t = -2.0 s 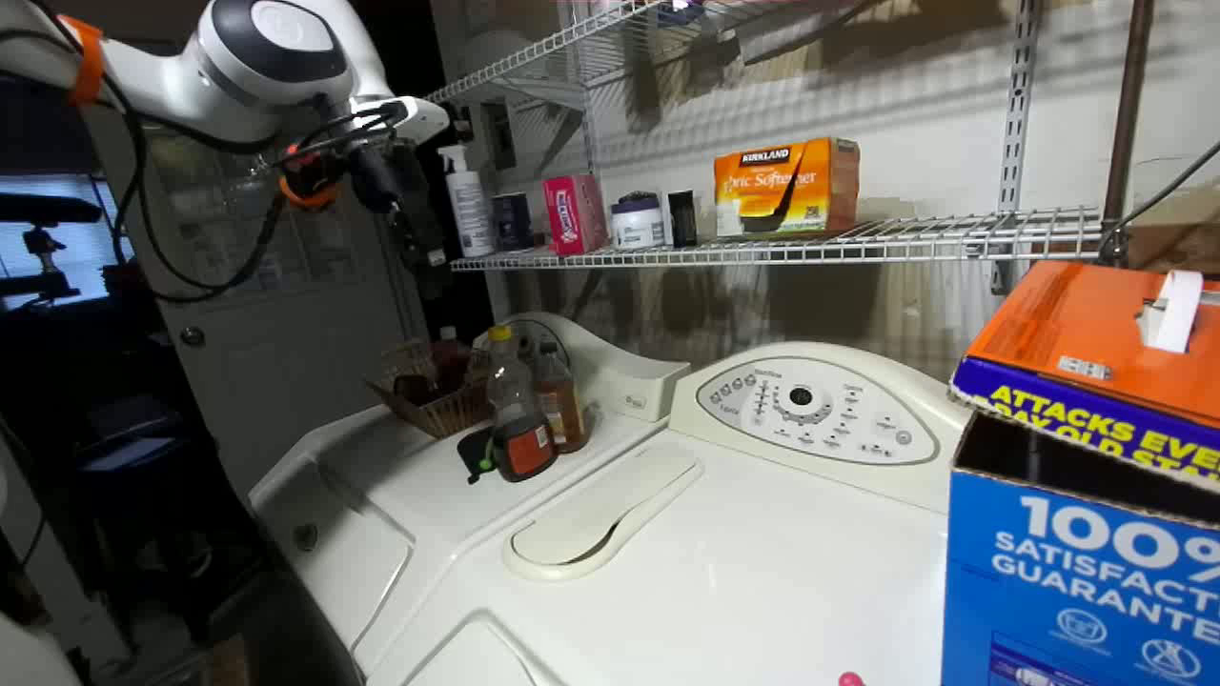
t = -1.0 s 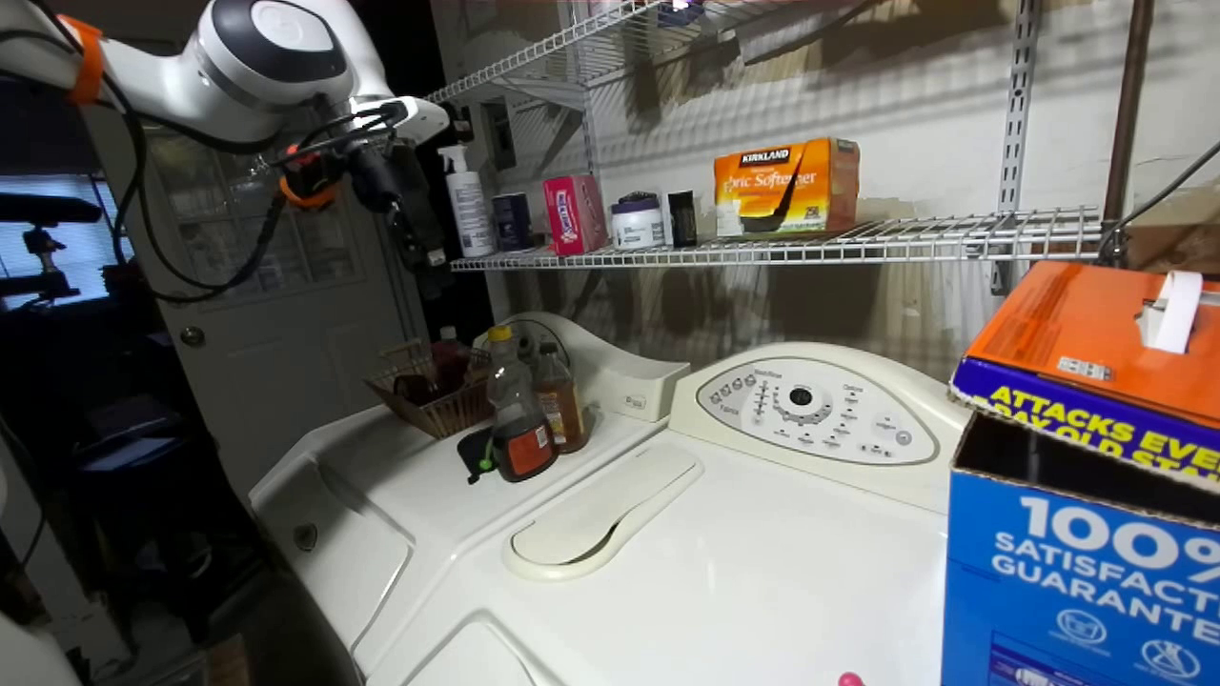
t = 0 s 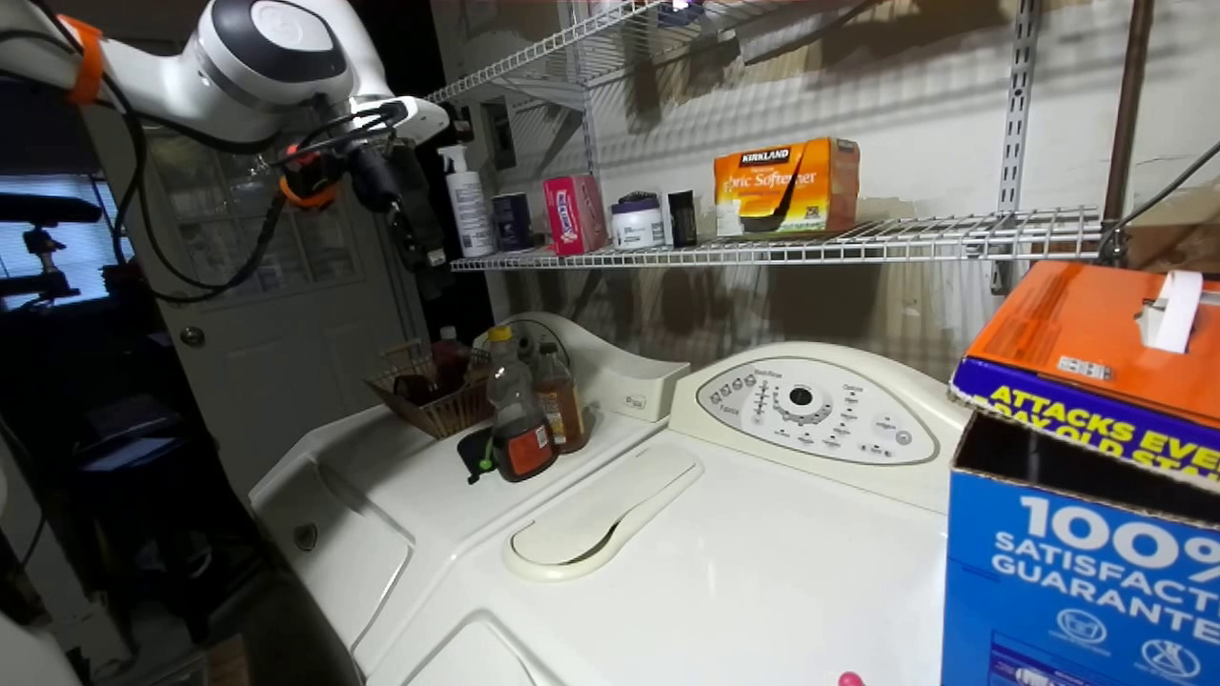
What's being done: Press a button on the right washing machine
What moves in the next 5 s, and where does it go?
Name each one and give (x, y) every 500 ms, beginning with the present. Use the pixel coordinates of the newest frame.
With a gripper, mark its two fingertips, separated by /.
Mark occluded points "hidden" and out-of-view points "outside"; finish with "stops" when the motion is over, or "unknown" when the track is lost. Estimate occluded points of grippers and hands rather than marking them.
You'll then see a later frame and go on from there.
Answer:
gripper: (449, 283)/(438, 294) (506, 294)/(489, 295) (604, 357)/(577, 341) (652, 419)/(639, 410) (709, 418)/(708, 418) (712, 419)/(711, 419) (714, 424)/(713, 423) (740, 435)/(740, 435) (762, 424)/(762, 424) (777, 422)/(776, 421) (786, 425)/(786, 425)

